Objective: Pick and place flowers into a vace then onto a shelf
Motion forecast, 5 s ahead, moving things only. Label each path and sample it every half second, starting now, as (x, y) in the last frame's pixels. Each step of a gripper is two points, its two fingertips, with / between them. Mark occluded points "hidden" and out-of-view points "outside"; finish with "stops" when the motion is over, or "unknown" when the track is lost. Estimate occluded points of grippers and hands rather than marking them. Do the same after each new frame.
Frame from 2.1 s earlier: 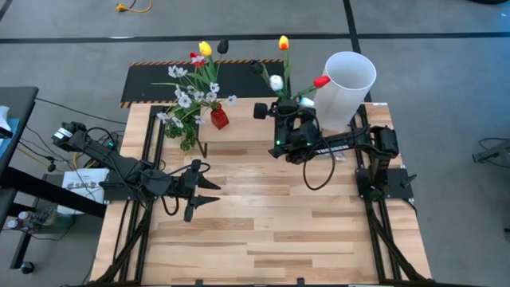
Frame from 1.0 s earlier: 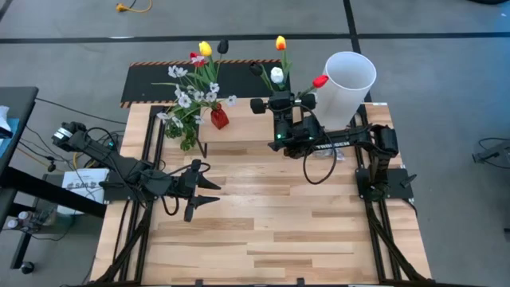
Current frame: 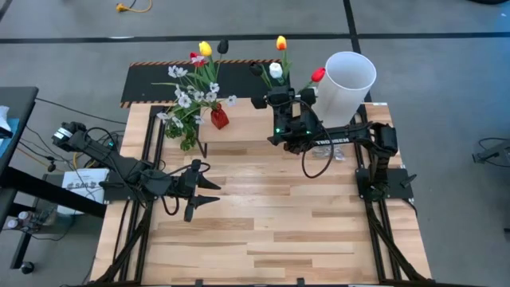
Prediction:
white flower: (277, 75) (280, 73) (284, 77) (288, 91) (284, 98) (283, 99) (284, 99) (286, 100) stops
robot's right gripper: (283, 75)/(283, 75) (285, 75)/(285, 75) (287, 77)/(289, 77) (284, 82)/(293, 82) (278, 90)/(289, 90) (274, 94)/(288, 94) (270, 99)/(288, 98) (265, 111)/(284, 109) (259, 151)/(276, 144) (256, 172)/(257, 172) (231, 197)/(231, 197)

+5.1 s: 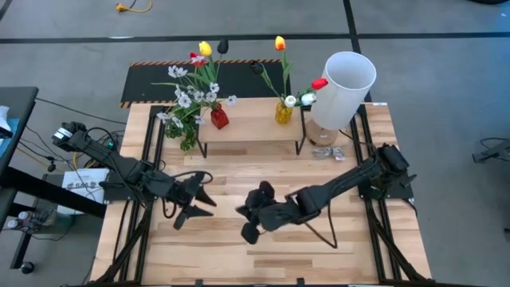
robot's left gripper: (218, 204)/(216, 212) (208, 220)/(203, 228) (211, 215)/(207, 223) (212, 214)/(208, 222) (212, 214)/(208, 222) (219, 202)/(217, 211) (225, 176)/(223, 185) (197, 137)/(197, 148) (161, 122)/(161, 125) (138, 116)/(138, 117) (144, 126)/(144, 126)
robot's right gripper: (235, 207)/(235, 207) (215, 238)/(215, 238) (225, 172)/(225, 172) (238, 187)/(238, 187) (270, 151)/(270, 151) (294, 130)/(294, 130) (325, 133)/(325, 133) (345, 133)/(345, 133) (344, 134)/(344, 134) stops

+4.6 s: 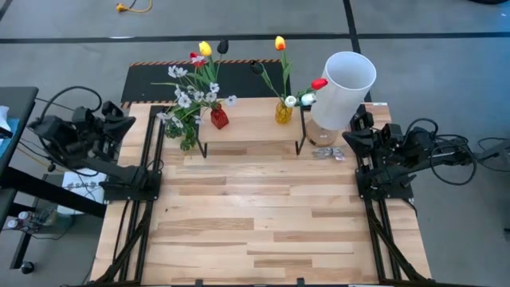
robot's left gripper: (137, 117)/(137, 117) (148, 129)/(148, 129) (166, 143)/(166, 143) (176, 149)/(176, 149) (179, 150)/(179, 150) (179, 150)/(179, 150) (184, 154)/(184, 154) (193, 161)/(193, 161) stops
robot's right gripper: (341, 134)/(341, 134) (340, 135)/(340, 135) (328, 149)/(328, 149) (326, 153)/(326, 153) (339, 150)/(339, 150) (344, 151)/(344, 151) (334, 157)/(334, 157) (323, 161)/(323, 161) stops

